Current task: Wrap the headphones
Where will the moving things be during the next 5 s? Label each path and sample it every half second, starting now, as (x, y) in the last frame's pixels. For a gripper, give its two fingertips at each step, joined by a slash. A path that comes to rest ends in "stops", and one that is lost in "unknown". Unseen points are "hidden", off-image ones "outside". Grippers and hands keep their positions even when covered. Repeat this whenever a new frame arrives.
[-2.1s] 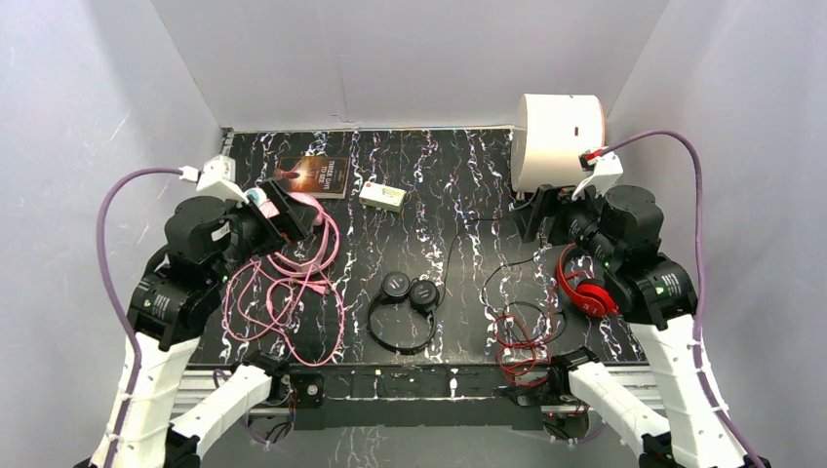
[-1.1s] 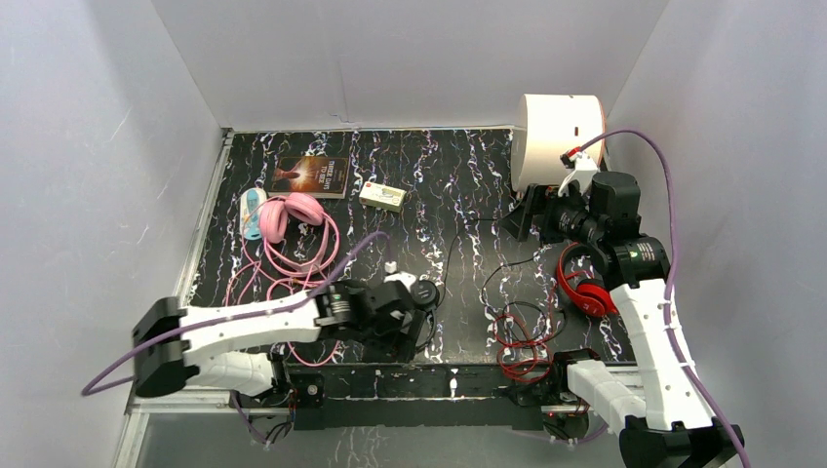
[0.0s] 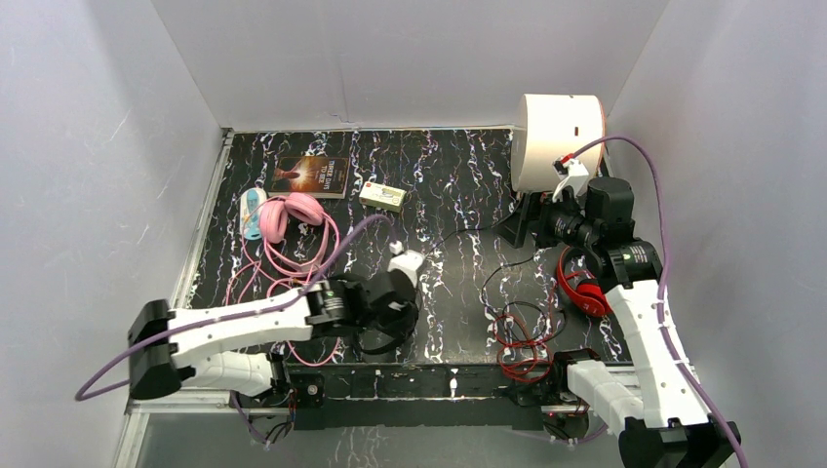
black wired headphones: (381, 313) (403, 266) (418, 235) (418, 235) (422, 234) (434, 248) (433, 254) (428, 256) stops
robot's left gripper: (411, 322)/(411, 322) (412, 262)/(412, 262) (419, 215)/(419, 215) (415, 209)/(415, 209) (412, 207)/(412, 207) (381, 219)/(393, 206) (383, 265)/(409, 255) (416, 271)/(430, 269) (425, 264)/(432, 263) (398, 257)/(404, 255) (358, 232)/(364, 230)
robot's right gripper: (494, 227)/(524, 224) (478, 241)/(499, 233) (428, 273)/(435, 253) (404, 286)/(407, 269) (402, 274)/(404, 265) (419, 277)/(419, 277) (426, 289)/(426, 288) (425, 290)/(425, 290) (426, 289)/(426, 288) (425, 289)/(443, 263) (469, 246)/(504, 232)

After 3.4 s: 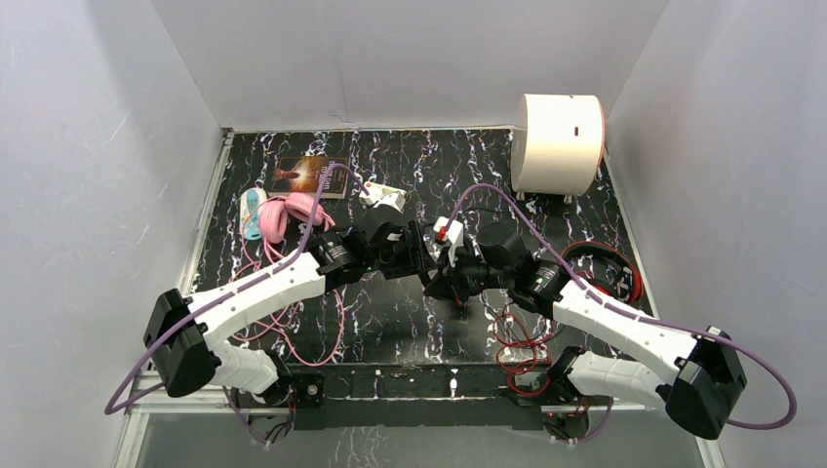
robot's left gripper: (417, 268)/(433, 265) (425, 263)/(432, 262) (375, 249)/(381, 247) (354, 196)/(360, 194) (375, 157)/(379, 153) (384, 146)/(385, 141) (388, 142)/(388, 136) (395, 178)/(395, 177) (401, 251)/(403, 251) (414, 250)/(416, 250) (421, 255)/(424, 256)
robot's right gripper: (426, 290)/(426, 290) (425, 289)/(427, 286) (431, 276)/(458, 250) (490, 227)/(525, 221) (468, 215)/(496, 195) (474, 197)/(504, 176) (483, 196)/(500, 185) (520, 164)/(520, 164) (512, 136)/(512, 136) (490, 109)/(490, 109) (423, 110)/(423, 110)

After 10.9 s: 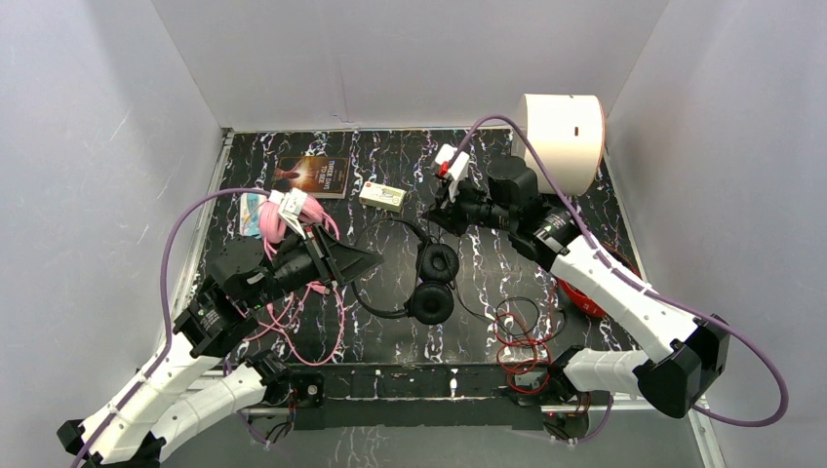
black wired headphones: (407, 271) (399, 259) (389, 245) (379, 231) (369, 217) (360, 203) (350, 189) (340, 175) (366, 206) (392, 238) (401, 245)
robot's left gripper: (380, 255)/(383, 256) (383, 241)/(383, 242) (371, 216)/(370, 217) (364, 176)/(362, 177) (349, 144)/(347, 145) (336, 123)/(336, 121) (319, 130)/(324, 128) (308, 157)/(316, 155) (350, 207)/(357, 207) (363, 232)/(369, 234) (378, 242)/(382, 245)
robot's right gripper: (422, 215)/(423, 212) (406, 231)/(410, 226) (403, 226)/(408, 219) (401, 238)/(406, 229) (405, 260)/(411, 251) (396, 280)/(396, 279) (394, 321)/(394, 321) (409, 272)/(409, 272) (414, 208)/(415, 206) (429, 190)/(431, 187) (417, 202)/(420, 196)

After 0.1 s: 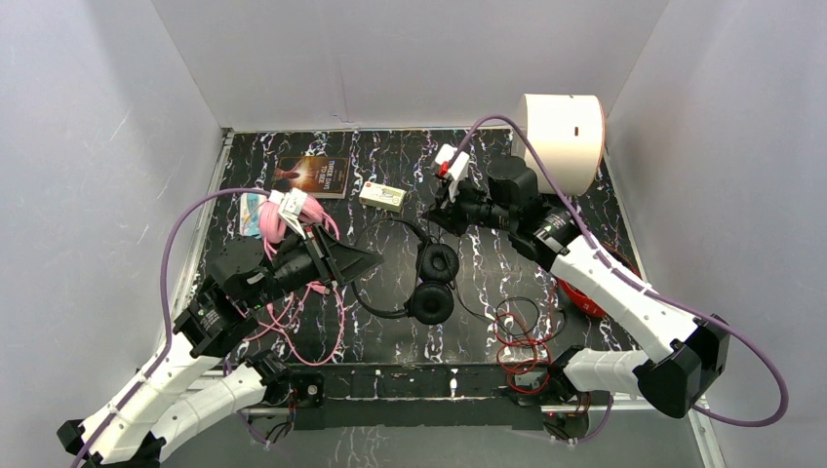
black wired headphones: (407, 271) (397, 257) (388, 243) (378, 229) (368, 215) (358, 201) (349, 187) (343, 178) (370, 211) (392, 238) (403, 246)
robot's left gripper: (380, 255)/(383, 256) (383, 241)/(383, 242) (371, 216)/(370, 217) (364, 176)/(362, 177) (349, 144)/(347, 145) (336, 123)/(336, 121) (319, 130)/(324, 128) (308, 157)/(316, 155) (350, 207)/(357, 207) (363, 232)/(369, 234) (378, 242)/(382, 245)
robot's right gripper: (422, 215)/(423, 212) (406, 231)/(410, 226) (403, 226)/(408, 219) (401, 238)/(406, 229) (405, 260)/(411, 251) (396, 280)/(396, 279) (394, 321)/(394, 321) (409, 272)/(409, 272) (414, 208)/(415, 206) (429, 190)/(431, 187) (417, 202)/(420, 196)

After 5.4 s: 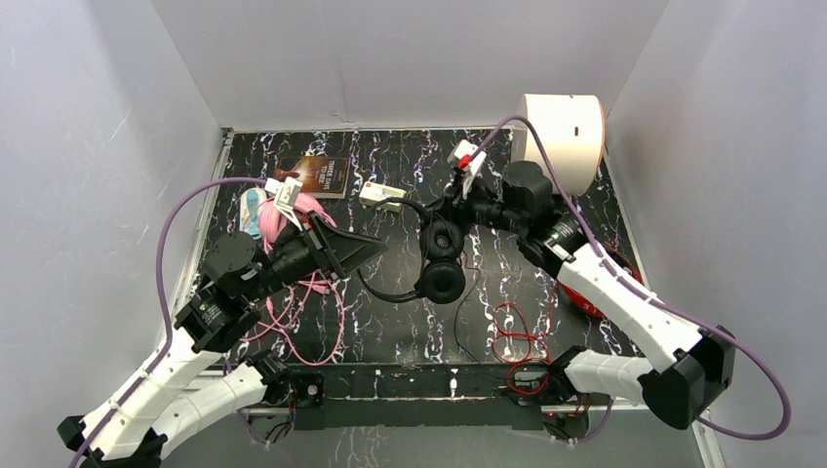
black wired headphones: (412, 252) (395, 246) (381, 238) (377, 199) (370, 151) (353, 138) (334, 138) (339, 176) (353, 228) (369, 262) (385, 282)
robot's left gripper: (383, 242)/(385, 244) (366, 216)/(367, 216) (346, 202)/(345, 202) (346, 174)/(344, 173) (324, 130)/(324, 130) (326, 117)/(330, 115) (310, 124)/(316, 121) (300, 152)/(308, 150) (357, 210)/(364, 211) (366, 248)/(370, 249) (369, 248)/(372, 247)
robot's right gripper: (421, 215)/(427, 206) (405, 223)/(414, 211) (406, 224)/(418, 206) (393, 229)/(403, 216) (386, 268)/(392, 257) (376, 328)/(376, 326) (388, 340)/(388, 340) (408, 309)/(408, 309) (426, 216)/(426, 216) (449, 170)/(449, 170) (473, 162)/(473, 162)

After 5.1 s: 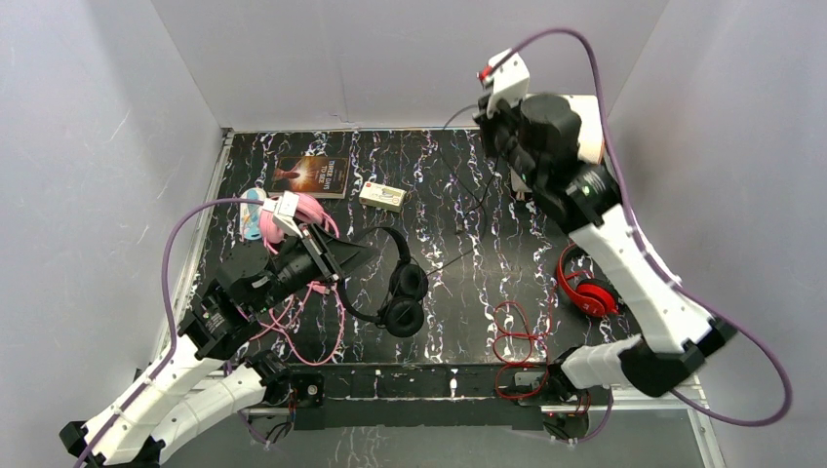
black wired headphones: (385, 282) (397, 297) (404, 284) (393, 184) (381, 73) (353, 101) (319, 161) (333, 216) (360, 250) (384, 276) (393, 270)
robot's left gripper: (375, 250)/(378, 249) (390, 263)/(390, 262) (387, 249)/(384, 250) (382, 121)/(381, 124) (367, 37)/(374, 37) (330, 34)/(341, 34) (300, 128)/(309, 128) (324, 196)/(332, 197) (360, 239)/(367, 240) (373, 260)/(377, 263) (383, 256)/(384, 259)
robot's right gripper: (480, 116)/(480, 116) (485, 104)/(485, 104) (458, 134)/(458, 134) (408, 210)/(408, 210) (390, 257)/(390, 257) (419, 293)/(419, 293) (479, 236)/(479, 236) (493, 192)/(493, 192) (459, 175)/(459, 175) (450, 149)/(450, 149) (447, 151)/(447, 151)

